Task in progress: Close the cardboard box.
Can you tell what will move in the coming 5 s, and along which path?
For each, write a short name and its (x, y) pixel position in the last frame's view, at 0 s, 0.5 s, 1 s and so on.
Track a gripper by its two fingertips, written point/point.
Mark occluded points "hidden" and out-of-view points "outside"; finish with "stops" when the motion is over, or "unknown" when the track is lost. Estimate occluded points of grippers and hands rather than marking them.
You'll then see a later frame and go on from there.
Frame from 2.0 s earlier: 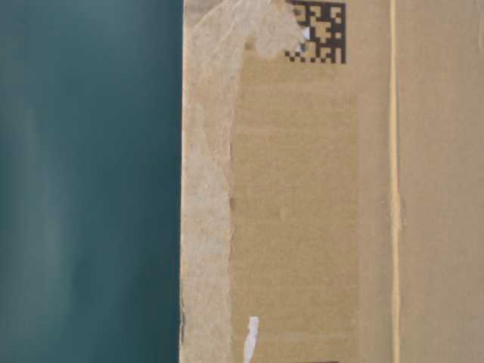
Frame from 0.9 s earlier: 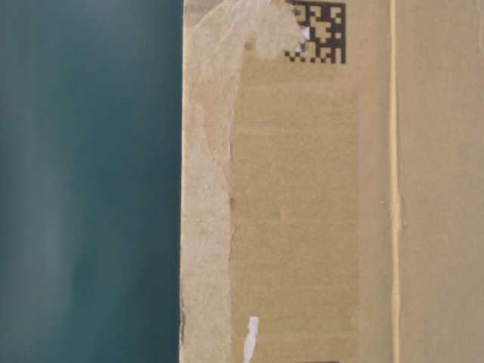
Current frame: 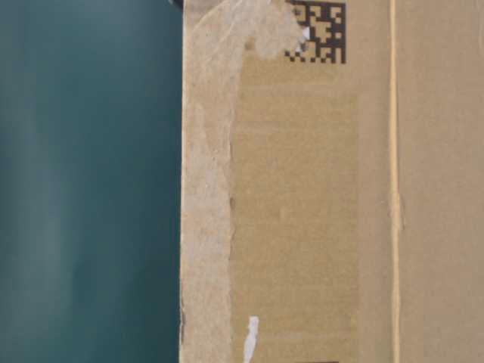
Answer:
cardboard box flap with square codes: (288, 189) (288, 189) (288, 189) (288, 189) (288, 189) (288, 189) (288, 189) (288, 189) (288, 189) (291, 189) (300, 190)
left gripper: outside outside outside (291, 231)/(291, 231) (268, 179)/(268, 179) (281, 172)/(281, 172) (303, 167)/(303, 167) stops
right gripper: outside (261, 72)/(265, 69) (287, 87)/(290, 84) (299, 95)/(302, 92) (299, 95)/(302, 92) (299, 95)/(302, 92) (299, 95)/(302, 92) outside outside outside (223, 44)/(234, 41)

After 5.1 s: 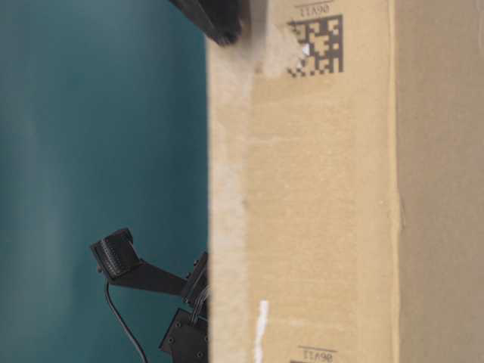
cardboard box flap with square codes: (302, 191) (343, 195) (364, 197) stops
cardboard box flap with yellow sticker: hidden hidden (270, 220) (259, 220) (259, 220) (258, 220) (251, 220) (262, 219) (293, 219) (307, 218) (315, 218)
left gripper: (306, 167)/(306, 167) (305, 166)/(307, 168) (272, 164)/(277, 168) (198, 168)/(204, 172) (188, 205)/(193, 209) (217, 216)/(220, 220) (207, 215)/(210, 219) (223, 223)/(226, 227) (281, 237)/(284, 241) (309, 242)/(312, 246) (322, 245)/(327, 250)
right gripper: (223, 44)/(234, 41) (298, 66)/(308, 62) (336, 72)/(345, 68) (335, 73)/(344, 69) (334, 74)/(343, 70) (333, 75)/(342, 71) (331, 76)/(340, 72) (329, 77)/(338, 73) (325, 80)/(334, 76) (318, 86)/(327, 82) (317, 91)/(326, 86)

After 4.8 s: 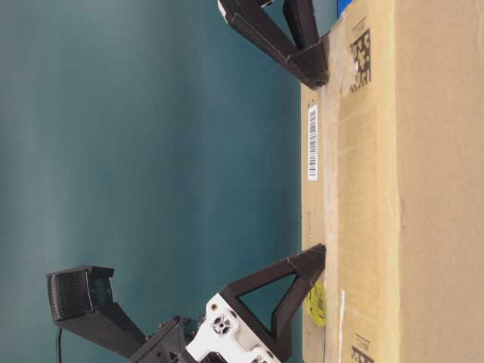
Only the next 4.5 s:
left gripper: (322, 245)/(325, 249) (322, 245)/(330, 253) (278, 281)/(292, 289) outside (319, 357)/(328, 361) stops

